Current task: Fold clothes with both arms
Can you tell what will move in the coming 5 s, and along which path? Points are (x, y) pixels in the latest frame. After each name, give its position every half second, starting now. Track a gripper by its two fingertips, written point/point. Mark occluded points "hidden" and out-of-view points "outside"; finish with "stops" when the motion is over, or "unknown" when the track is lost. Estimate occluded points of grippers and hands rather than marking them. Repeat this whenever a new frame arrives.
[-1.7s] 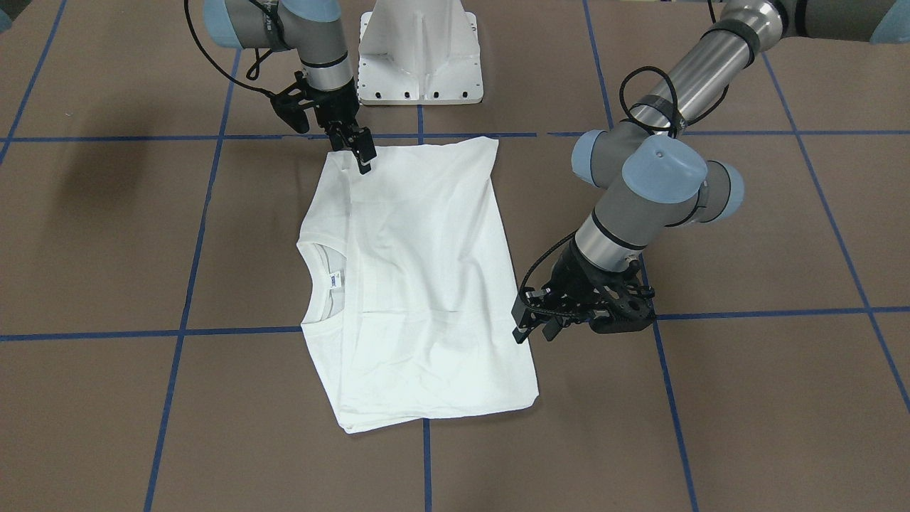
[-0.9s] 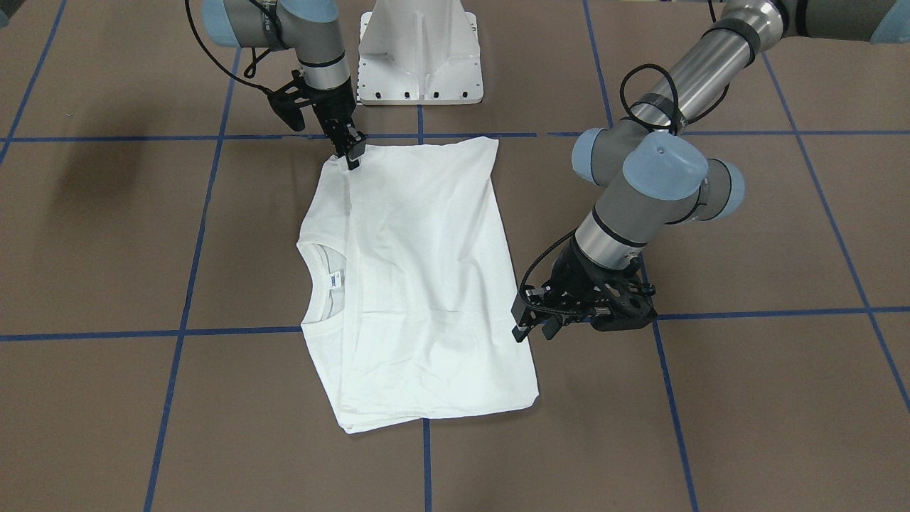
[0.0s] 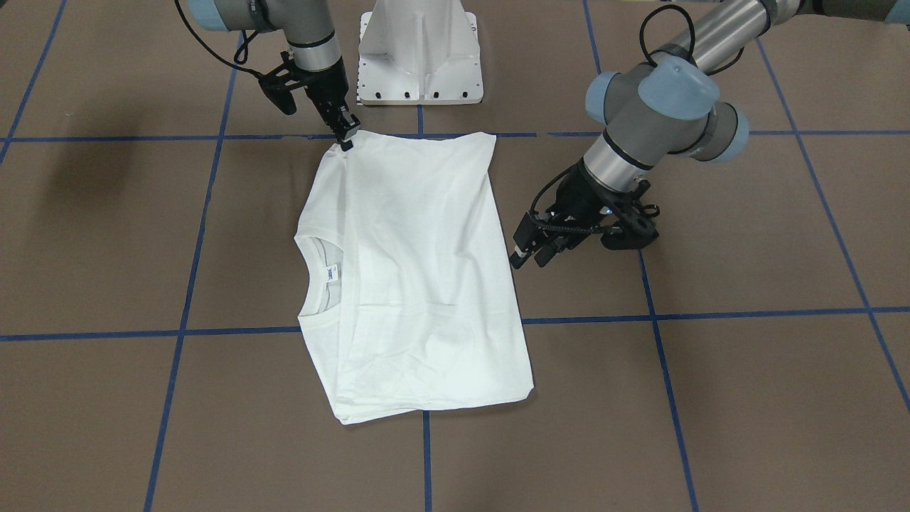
white T-shirt: (414, 279) (411, 273) (409, 267) (407, 262) (407, 261) (407, 258) (407, 253) (405, 244) (403, 233) (404, 236) (406, 255)
robot's left gripper: (538, 269)/(514, 270) (501, 175)/(480, 178) (494, 146)/(476, 153) (492, 131)/(476, 141) (490, 125)/(474, 135) (483, 129)/(481, 131) (480, 116)/(480, 116) (471, 61)/(471, 61) (477, 63)/(477, 63) (493, 146)/(493, 146) (507, 224)/(507, 224)
robot's right gripper: (348, 150)/(347, 149) (346, 138)/(345, 137) (346, 133)/(345, 132) (346, 132)/(345, 131) (347, 129)/(346, 129) (346, 129)/(345, 128) (346, 128)/(345, 128) (344, 99)/(342, 98) (327, 93)/(326, 92) (326, 177)/(325, 176) (346, 270)/(345, 269)

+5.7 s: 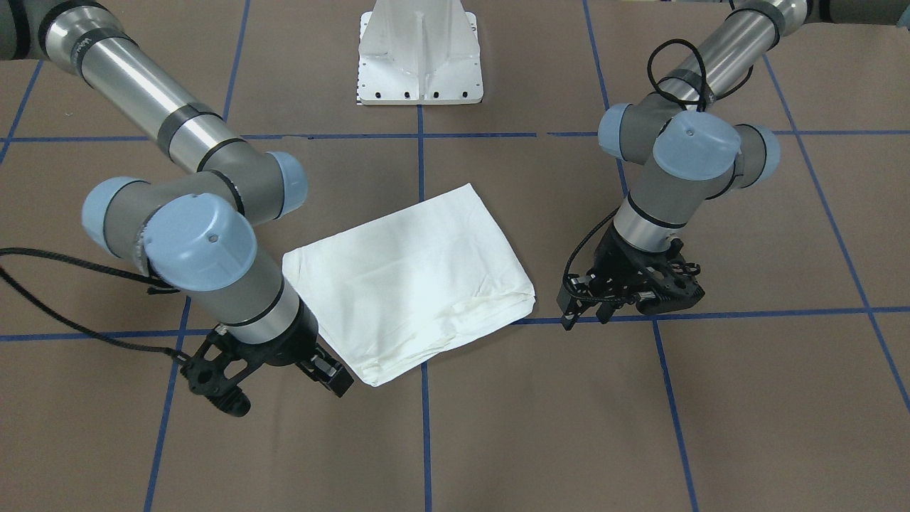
robot's left gripper: (595, 321)/(567, 326) (631, 318)/(587, 318) (739, 310)/(689, 297) (901, 285)/(839, 265) outside/(888, 246) outside/(902, 238) outside outside outside stops
robot's right gripper: (342, 387)/(313, 365) (251, 405)/(203, 379) (80, 361)/(12, 356) outside outside outside stops

